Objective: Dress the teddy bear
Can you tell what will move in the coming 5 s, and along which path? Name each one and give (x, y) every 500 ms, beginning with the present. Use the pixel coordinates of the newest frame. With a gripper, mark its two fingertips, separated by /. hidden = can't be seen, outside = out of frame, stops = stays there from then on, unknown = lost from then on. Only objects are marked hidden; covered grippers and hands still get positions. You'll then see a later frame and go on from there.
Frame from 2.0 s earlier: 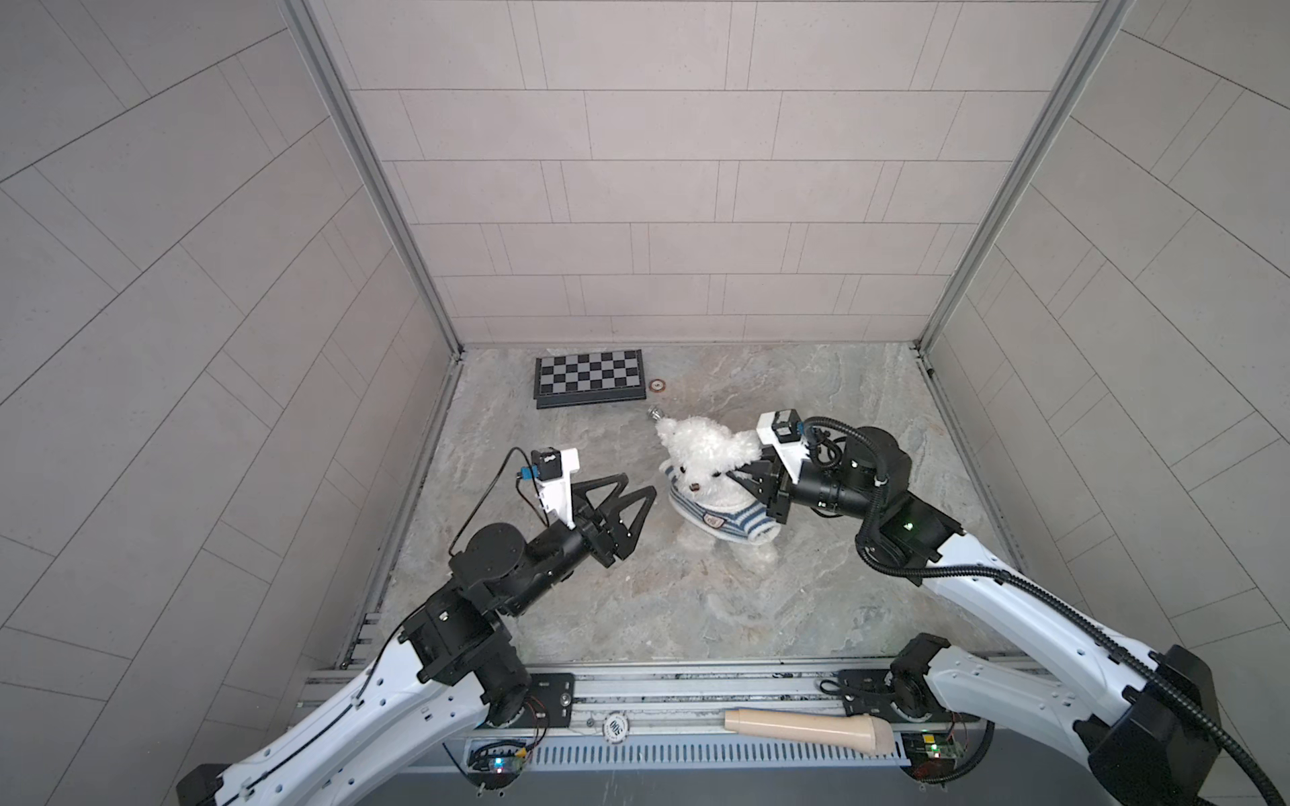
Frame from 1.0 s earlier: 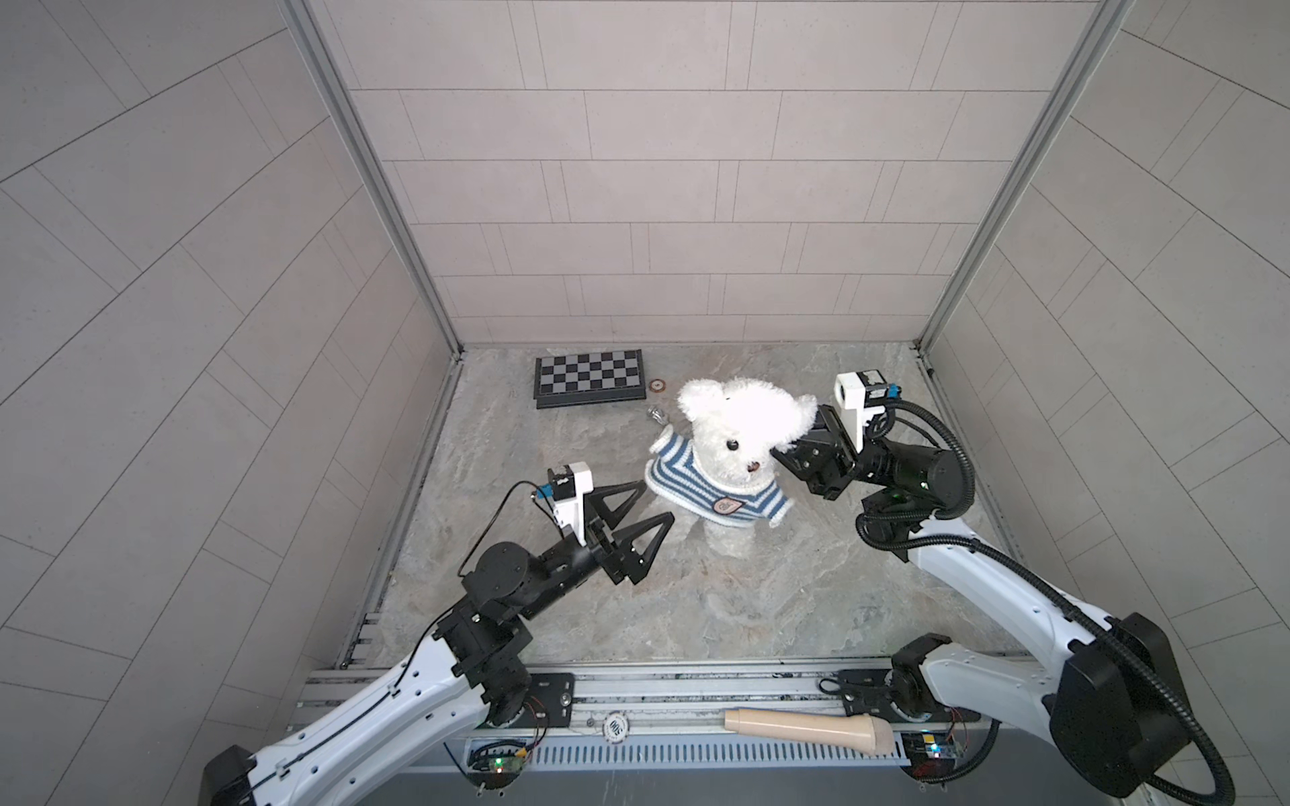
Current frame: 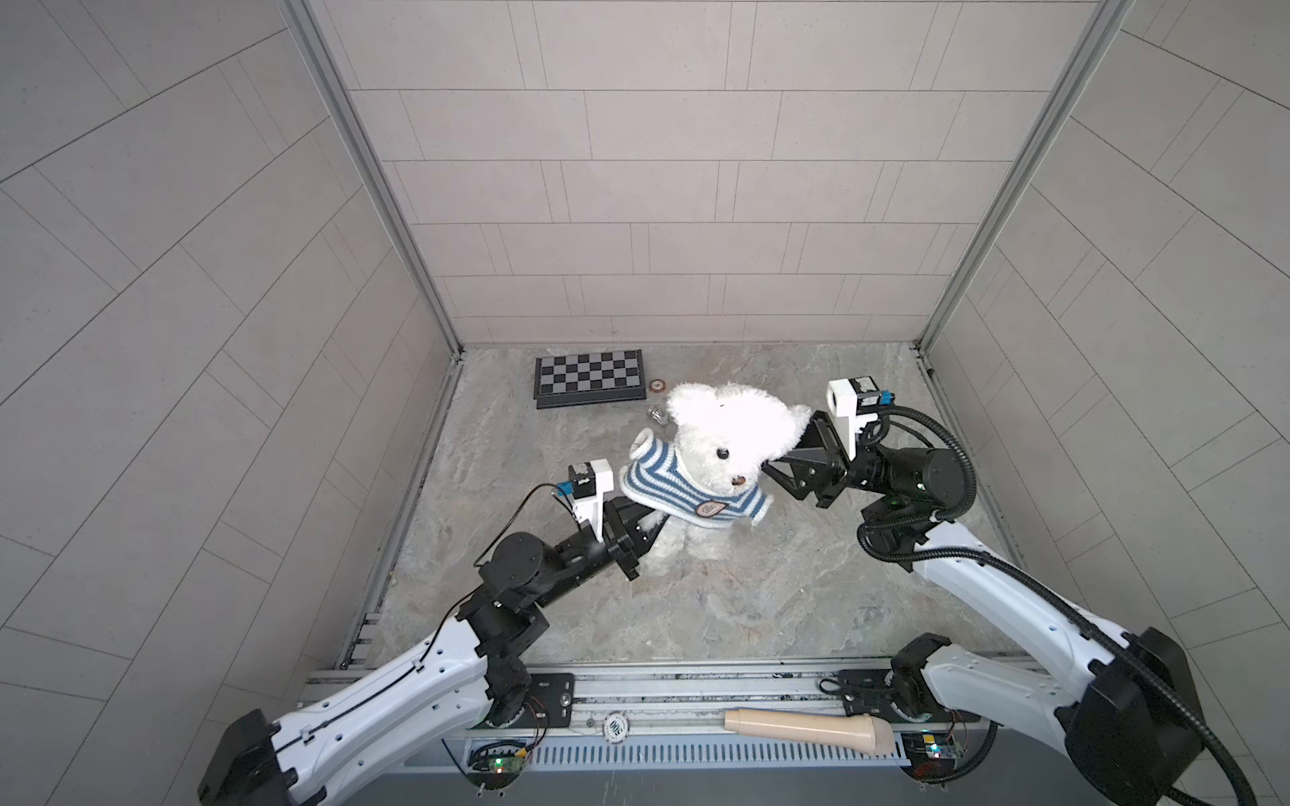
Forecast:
white teddy bear: (712, 463) (695, 470) (693, 484) (694, 495) (695, 502) (695, 502) (695, 494) (695, 488) stops
blue striped sweater: (689, 490) (661, 488) (657, 491) (663, 497) (667, 502) (675, 498) (680, 487) (683, 478) stops
left gripper: (655, 506)/(669, 516) (639, 509)/(649, 517) (633, 508)/(643, 516) (633, 509)/(643, 517) (633, 510)/(643, 518) (643, 510)/(657, 522) (651, 500)/(662, 508) (658, 490)/(665, 496) (660, 485)/(664, 489) (652, 484)/(656, 488) (639, 486)/(643, 490)
right gripper: (762, 465)/(800, 425) (758, 480)/(782, 430) (755, 478)/(774, 428) (737, 483)/(755, 436) (713, 496)/(730, 455) (726, 496)/(736, 463) (739, 502)/(750, 471) (750, 508)/(762, 478) (750, 508)/(762, 478) (751, 505)/(762, 477) (754, 490)/(764, 476)

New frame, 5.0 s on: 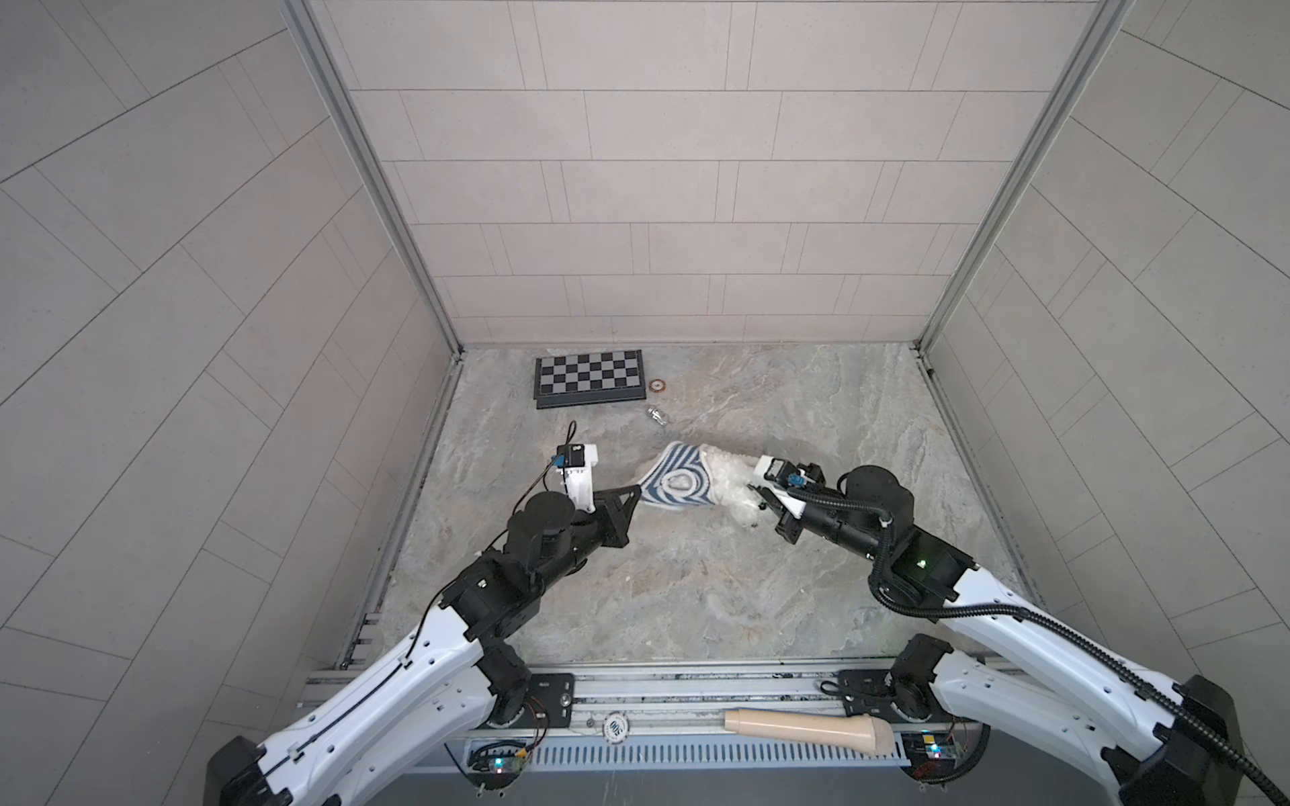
left gripper: (639, 486)/(643, 490) (632, 488)/(636, 492) (634, 490)/(638, 494) (653, 496)/(658, 503) (653, 493)/(661, 499) (663, 491)/(671, 498) (670, 493)/(678, 501) (671, 502)/(679, 510) (675, 511)/(682, 519) stops

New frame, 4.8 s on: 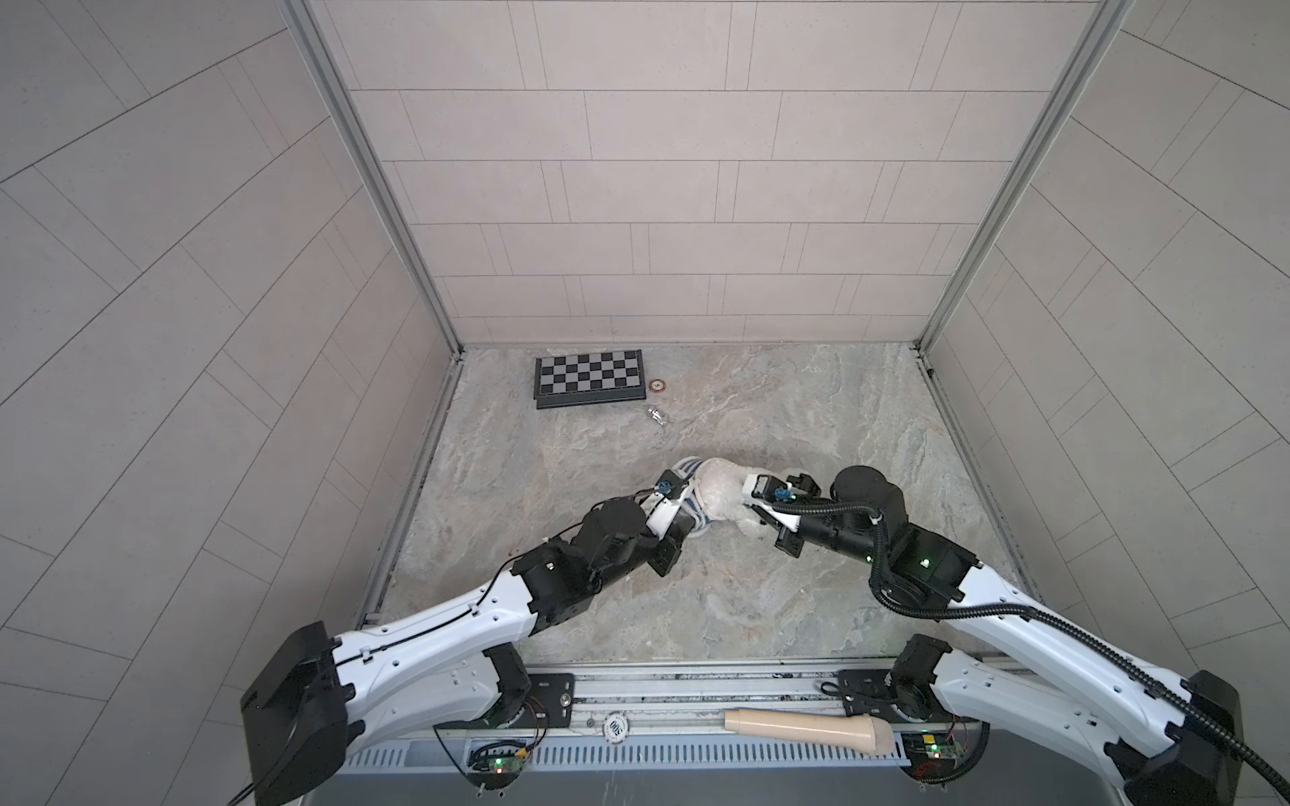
blue striped sweater: (687, 496) (689, 494) (691, 510) (685, 508) (677, 501) (678, 500) (684, 500) (689, 500) (693, 504) (696, 511) (706, 519)
left gripper: (681, 516)/(687, 524) (683, 516)/(689, 524) (685, 512)/(693, 520) (680, 514)/(688, 522) (674, 503)/(682, 512) (676, 490)/(684, 498) (677, 490)/(685, 498) (679, 490)/(687, 498) (680, 496)/(687, 502) (681, 506)/(687, 512) (689, 520)/(694, 526)
right gripper: (750, 506)/(764, 482) (750, 506)/(764, 482) (736, 488)/(750, 459) (730, 495)/(754, 456) (734, 510)/(763, 459) (714, 538)/(730, 499) (719, 521)/(730, 495) (724, 503)/(730, 491) (729, 493)/(733, 487) (732, 492)/(736, 486) (739, 493)/(743, 487)

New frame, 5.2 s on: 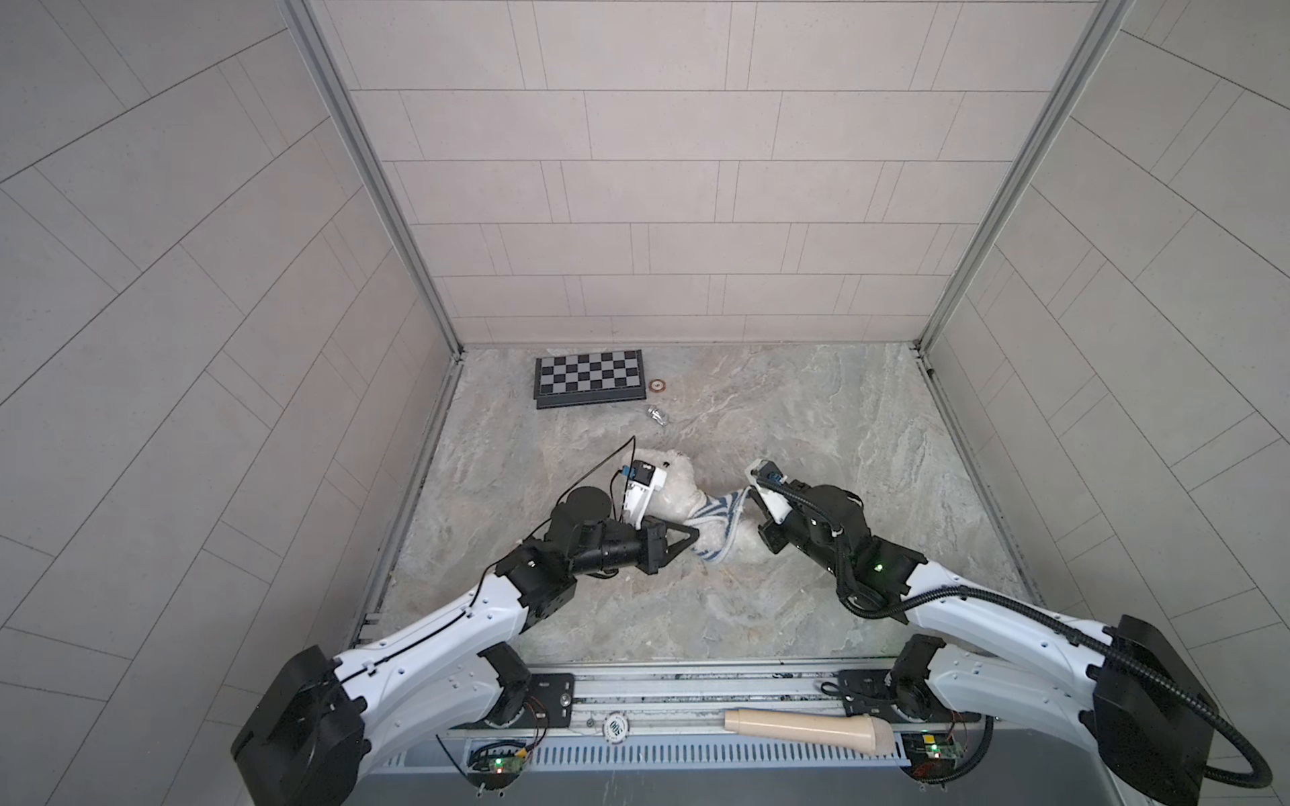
white teddy bear: (701, 514) (711, 523) (715, 534) (707, 536) stops
blue striped sweater: (713, 524) (712, 532) (705, 541) (699, 545) stops
left gripper: (695, 528)/(699, 534) (693, 535)/(697, 541) (685, 542)/(689, 549) (685, 553)/(690, 561) (691, 560)/(697, 570) (670, 555)/(675, 565) (658, 551)/(662, 559) stops
right gripper: (744, 494)/(748, 488) (737, 505)/(742, 499) (721, 521)/(727, 514) (711, 532)/(717, 523) (709, 537)/(716, 529) (713, 538)/(719, 530) (719, 540)/(725, 532) (696, 533)/(703, 525) (681, 527)/(689, 519) (697, 525)/(705, 517) (704, 524)/(712, 516)

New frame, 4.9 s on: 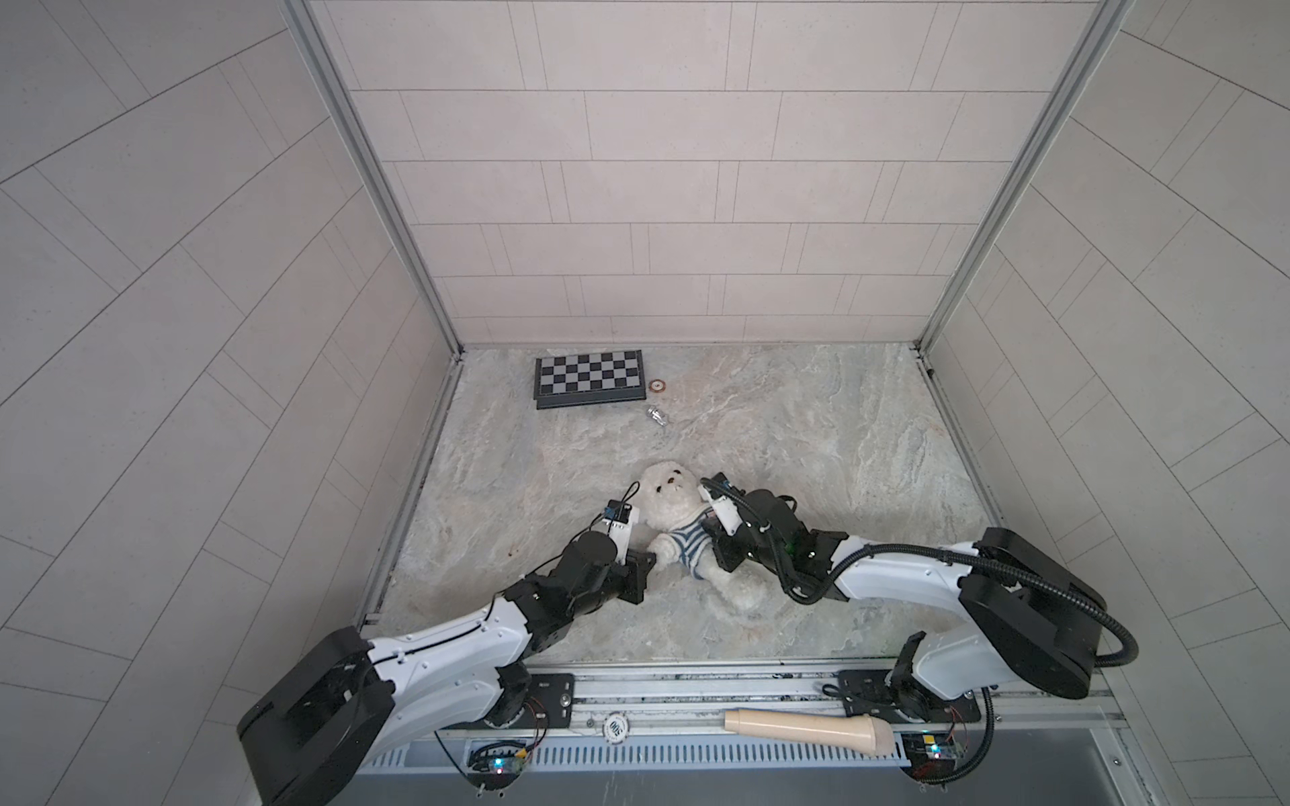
left gripper: (653, 552)/(657, 560) (650, 546)/(654, 554) (645, 541)/(649, 549) (640, 540)/(644, 548) (640, 536)/(644, 545) (643, 533)/(647, 541) (642, 528)/(647, 536) (655, 526)/(661, 533) (706, 542)/(713, 552) (696, 542)/(704, 551) (673, 528)/(681, 536)
right gripper: (701, 524)/(709, 516) (708, 528)/(716, 520) (711, 532)/(719, 524) (716, 529)/(724, 521) (717, 519)/(725, 512) (710, 524)/(718, 516) (712, 535)/(720, 527) (722, 535)/(730, 528) (760, 526)/(768, 520) (742, 540)/(750, 533) (719, 554)/(728, 546)

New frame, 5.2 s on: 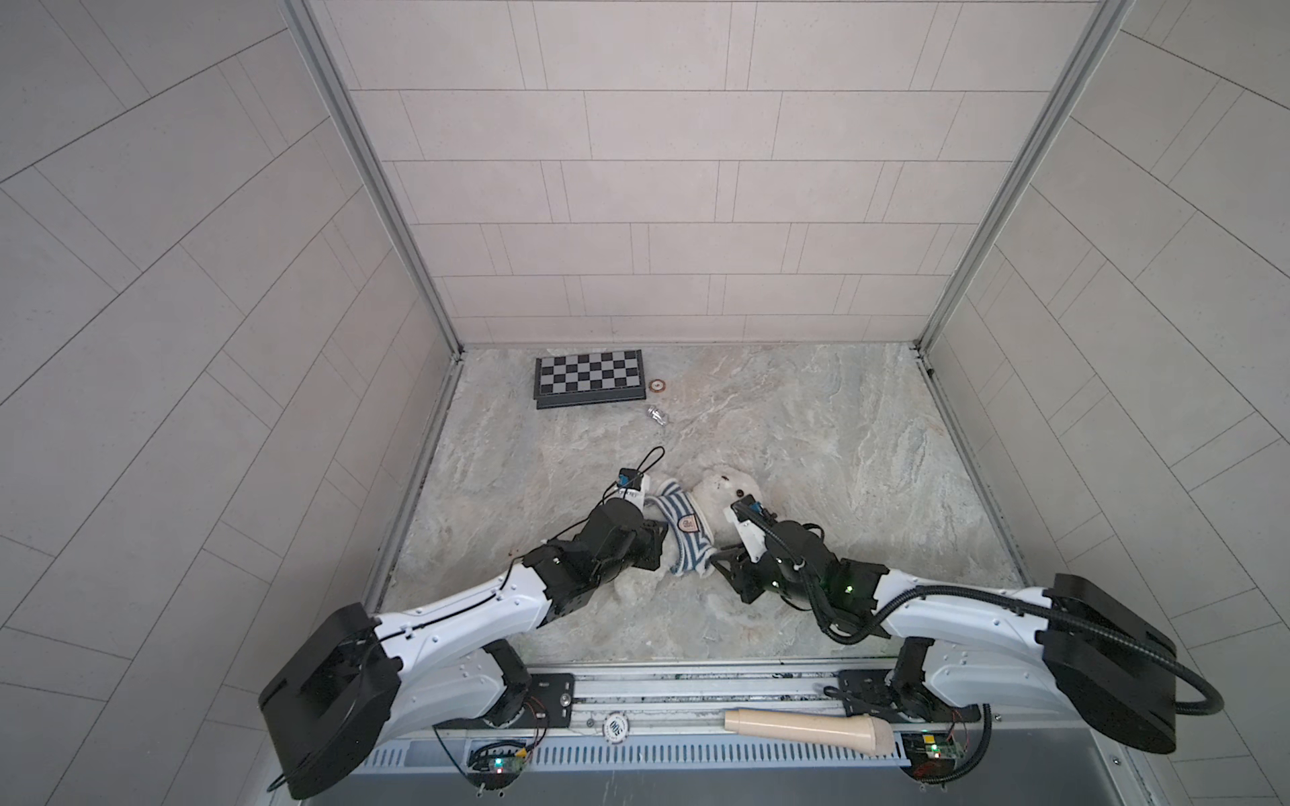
left gripper: (661, 520)/(669, 528) (671, 534)/(678, 542) (680, 546)/(686, 555) (681, 548)/(687, 556) (679, 546)/(685, 554) (675, 546)/(681, 554) (672, 553)/(678, 561) (666, 549)/(672, 557) (652, 540)/(658, 548) (656, 544)/(662, 552) (661, 548)/(667, 556)
right gripper: (709, 560)/(718, 552) (727, 545)/(736, 536) (739, 529)/(747, 521) (728, 516)/(736, 508) (738, 520)/(746, 512) (740, 538)/(748, 530) (741, 545)/(750, 537) (745, 546)/(753, 538) stops

